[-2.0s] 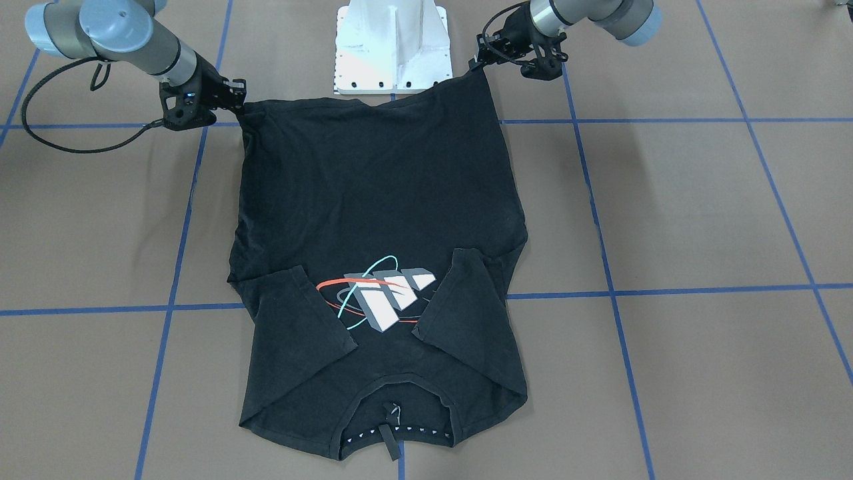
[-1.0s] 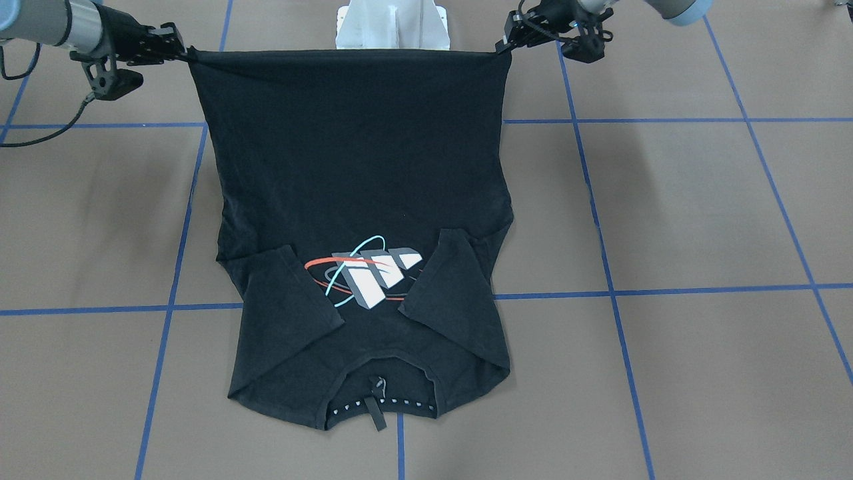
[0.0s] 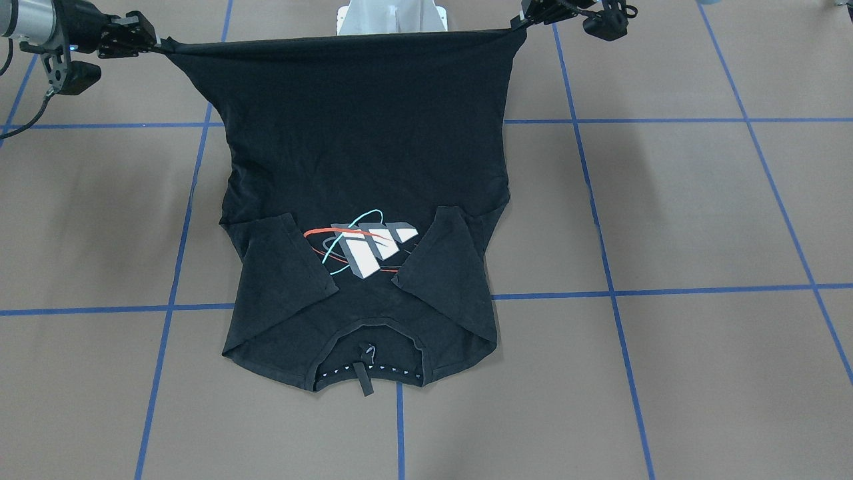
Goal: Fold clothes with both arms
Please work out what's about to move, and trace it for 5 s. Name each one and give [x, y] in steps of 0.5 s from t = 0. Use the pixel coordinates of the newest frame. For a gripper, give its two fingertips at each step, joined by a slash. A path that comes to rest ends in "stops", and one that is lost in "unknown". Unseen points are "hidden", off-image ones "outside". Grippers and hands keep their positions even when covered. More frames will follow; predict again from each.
black t-shirt: [363, 207] [363, 224] [362, 241] [362, 256] [361, 270] [362, 279] stops
robot's left gripper: [512, 30]/[511, 29] [512, 46]/[511, 46] [510, 105]/[509, 105] [532, 162]/[531, 161] [516, 229]/[515, 229] [532, 278]/[530, 278] [539, 310]/[538, 310] [536, 314]/[534, 314] [514, 309]/[513, 309] stops
robot's right gripper: [172, 49]/[172, 49] [162, 82]/[162, 82] [158, 126]/[157, 127] [169, 180]/[168, 180] [162, 233]/[161, 233] [163, 276]/[163, 276] [159, 303]/[159, 303] [175, 321]/[174, 320] [195, 321]/[194, 321] stops

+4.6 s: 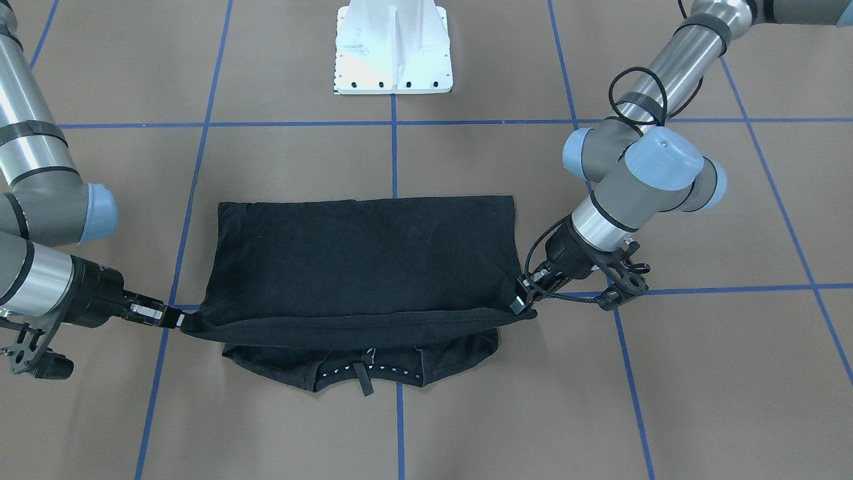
black t-shirt: [364, 284] [364, 285] [365, 286] [365, 287] [365, 287] [365, 287] [365, 287] [365, 277] [364, 261] [365, 246] [381, 232]
robot's left gripper: [516, 311]/[514, 311] [518, 314]/[516, 315] [548, 317]/[521, 328] [561, 315]/[528, 330] [555, 301]/[521, 315] [550, 293]/[515, 306] [550, 291]/[515, 303] stops
robot's right gripper: [195, 323]/[195, 323] [197, 328]/[189, 326] [207, 335]/[177, 324] [224, 298]/[189, 286] [244, 243]/[210, 236] [239, 222]/[205, 215] [247, 220]/[218, 214] [249, 217]/[230, 214] [248, 187]/[246, 187] [296, 104]/[294, 104] [359, 78]/[358, 79]

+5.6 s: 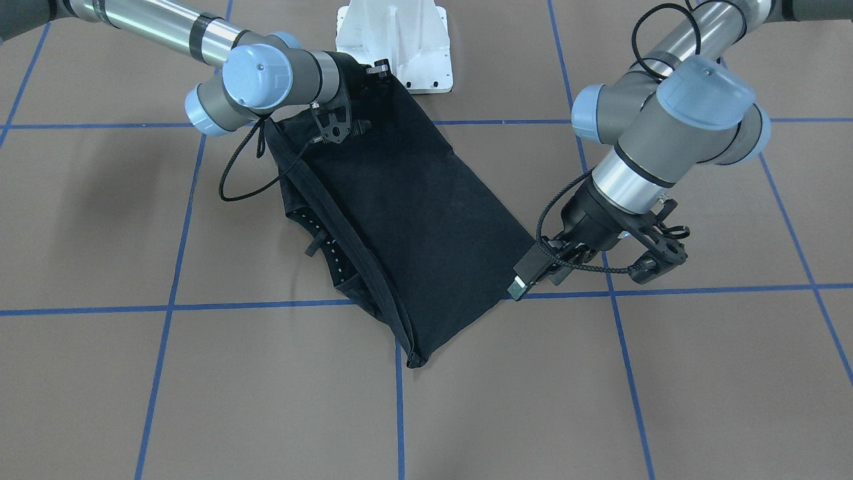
black t-shirt: [400, 216] [399, 216] [399, 216] [400, 216] [400, 216] [401, 216] [401, 216] [401, 217] [401, 220] [401, 228] [401, 247]
robot's left gripper: [551, 283]/[514, 296] [551, 282]/[514, 296] [564, 282]/[530, 297] [556, 271]/[521, 284] [559, 269]/[526, 284] [551, 263]/[519, 276] [546, 263]/[517, 275] [530, 266]/[523, 268] [526, 265]/[524, 265] [516, 298]/[514, 299] [510, 344]/[508, 344]
robot's right gripper: [387, 77]/[385, 77] [397, 76]/[379, 81] [385, 106]/[345, 113] [363, 145]/[323, 150] [361, 155]/[321, 159] [361, 156]/[321, 160] [361, 156]/[321, 160] [360, 156]/[320, 160] [356, 158]/[316, 162] [341, 169]/[302, 172] [324, 183]/[285, 185]

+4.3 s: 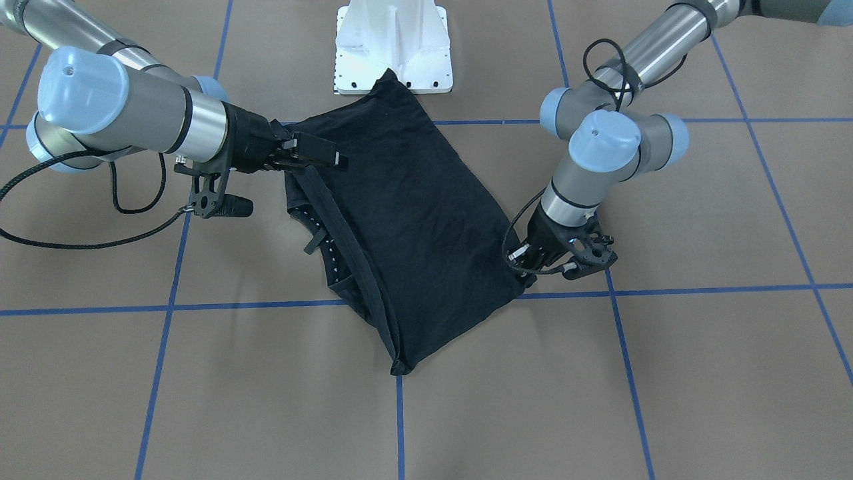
black t-shirt: [401, 221] [401, 240] [401, 260] stops
robot's left gripper: [522, 280]/[520, 281] [512, 330]/[510, 331] [497, 357]/[495, 358] [481, 371]/[479, 371] [492, 375]/[474, 380] [511, 365]/[461, 377] [531, 338]/[480, 347] [558, 308]/[509, 313] [574, 285]/[527, 288] stops
robot's right gripper: [346, 165]/[306, 169] [330, 178]/[291, 181] [319, 189]/[281, 190] [316, 193]/[278, 193] [318, 194]/[280, 195] [339, 201]/[301, 203] [362, 207]/[321, 213] [368, 181]/[321, 189] [359, 156]/[313, 160] [356, 161]/[312, 164] [356, 164]/[313, 167]

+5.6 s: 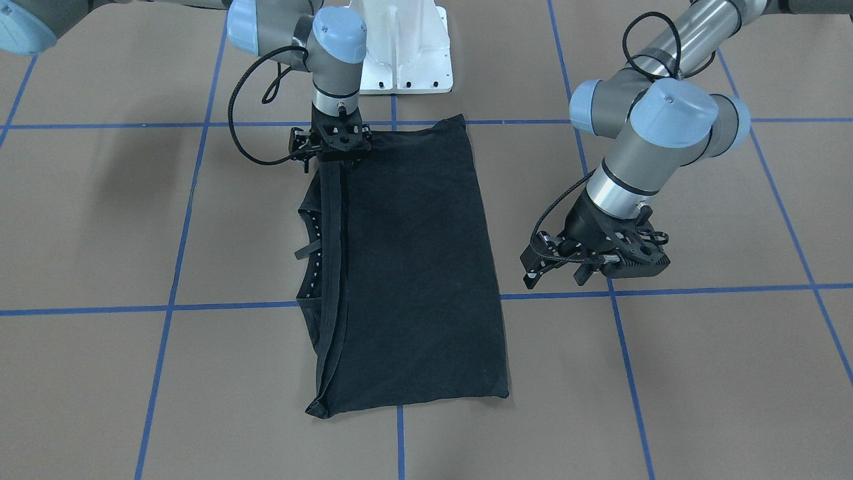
robot's right gripper: [350, 167]/[307, 171] [345, 170]/[302, 174] [338, 173]/[295, 177] [315, 182]/[271, 186] [273, 185]/[226, 191] [299, 177]/[253, 185] [324, 158]/[281, 170] [341, 148]/[299, 160] [338, 152]/[297, 163] [335, 156]/[294, 167] [333, 158]/[293, 169]

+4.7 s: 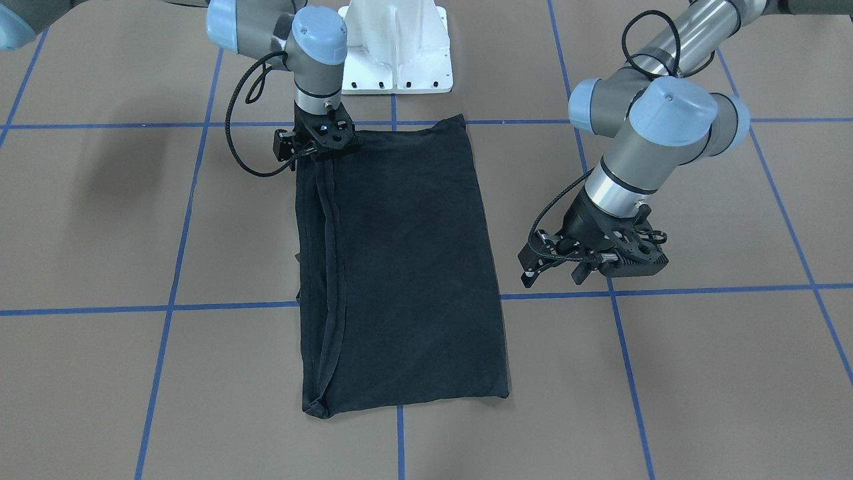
robot's right gripper: [334, 157]/[294, 168] [332, 160]/[291, 170] [326, 164]/[284, 174] [316, 170]/[274, 180] [296, 178]/[251, 187] [296, 172]/[249, 182] [324, 183]/[277, 194] [342, 204]/[297, 214] [336, 217]/[290, 227] [330, 219]/[285, 228] [329, 218]/[284, 227]

